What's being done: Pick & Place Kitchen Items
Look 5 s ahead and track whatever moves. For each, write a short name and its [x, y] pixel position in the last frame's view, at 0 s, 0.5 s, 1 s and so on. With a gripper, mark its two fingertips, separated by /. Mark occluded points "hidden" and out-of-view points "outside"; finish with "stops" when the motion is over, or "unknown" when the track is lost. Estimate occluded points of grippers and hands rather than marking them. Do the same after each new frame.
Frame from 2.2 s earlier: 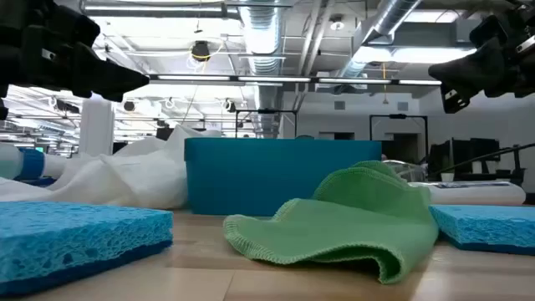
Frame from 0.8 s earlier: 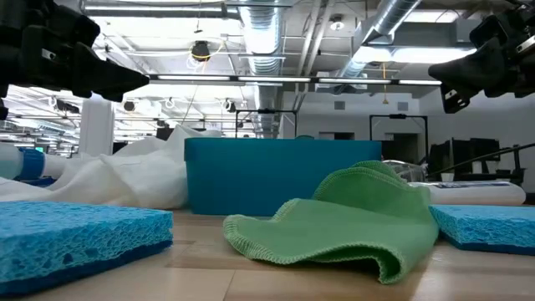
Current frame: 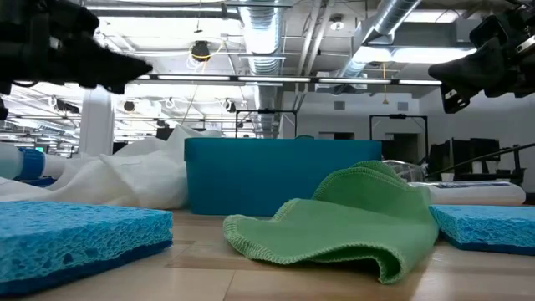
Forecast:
white cloth: [127, 173] [127, 173] [127, 173] [127, 173] [127, 173] [127, 173] [127, 173] [126, 173] [122, 175] [118, 177] [115, 178]
robot's left gripper: [152, 64]/[146, 60] [150, 27]/[145, 12] outside outside outside outside [192, 37]/[194, 14] [186, 79]/[173, 56] [174, 153]/[160, 144] [155, 188]/[139, 191] [150, 195]/[137, 199]
robot's right gripper: [431, 73]/[431, 73] [431, 73]/[431, 73] [431, 63]/[431, 63] outside outside outside outside outside stops

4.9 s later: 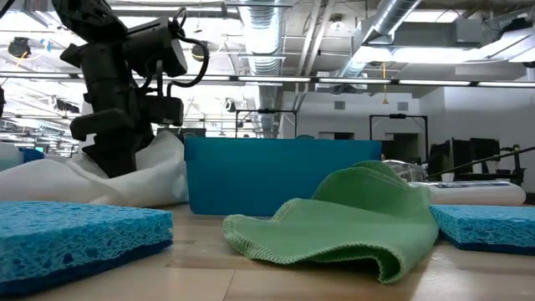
white cloth: [115, 178] [115, 178] [115, 179] [119, 174] [128, 157] [138, 123] [172, 85] [214, 43] [267, 34] [289, 30] [273, 65]
robot's left gripper: [150, 195]/[136, 199] [150, 194]/[141, 198] [143, 197]/[142, 197] [146, 196]/[146, 196] [176, 137]/[176, 137] [174, 97]/[174, 96] [201, 55]/[201, 54] [224, 17]/[224, 16] [269, 4]/[269, 3] [281, 5]/[281, 5] [273, 37]/[274, 37]

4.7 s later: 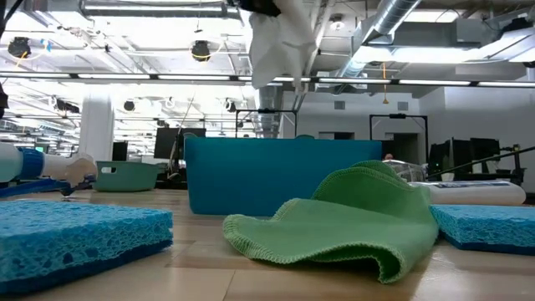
white cloth: [283, 36] [266, 84] [252, 124] [250, 152] [249, 161] [253, 145] [256, 168] hidden hidden hidden hidden
robot's left gripper: [276, 13]/[276, 13] [267, 65]/[267, 65] [254, 109]/[254, 109] [259, 136]/[259, 136] [256, 150]/[257, 150] [251, 122]/[257, 123] [248, 93]/[258, 91] [258, 126]/[260, 126] [249, 158]/[249, 158] [258, 35]/[258, 34] [188, 17]/[188, 17]

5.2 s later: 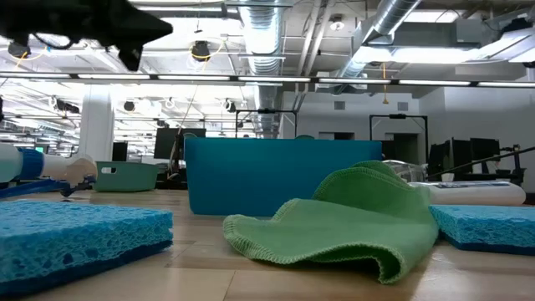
robot's left gripper: [170, 29]/[170, 29] [145, 41]/[145, 41] [146, 64]/[146, 64] [148, 79]/[148, 79] stops

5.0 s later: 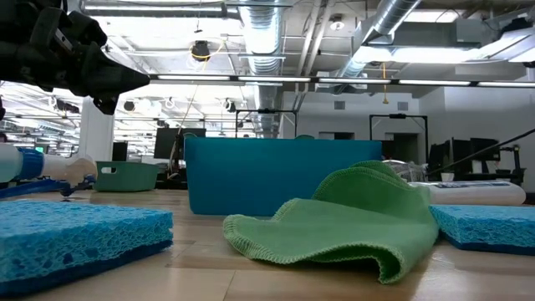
robot's right gripper: outside outside outside outside outside/[458, 40] [478, 48]/[416, 80] [476, 124]/[415, 136] [453, 177]/[398, 177] [432, 193]/[390, 189] [440, 217]/[396, 210] [431, 209]/[401, 204]

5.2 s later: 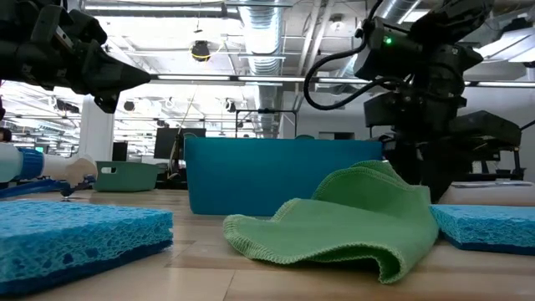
white plastic bottle: [473, 195] [478, 160] [479, 115] [468, 78] [448, 42] [419, 16] [354, 27] [307, 38] [300, 55] [312, 77] [316, 94]
robot's right gripper: [429, 208]/[411, 206] [414, 167]/[405, 168] [403, 102]/[400, 108] [386, 50]/[386, 61] [369, 13]/[370, 28] outside outside outside outside/[288, 9] [313, 24]/[312, 32] [310, 49]/[309, 56]

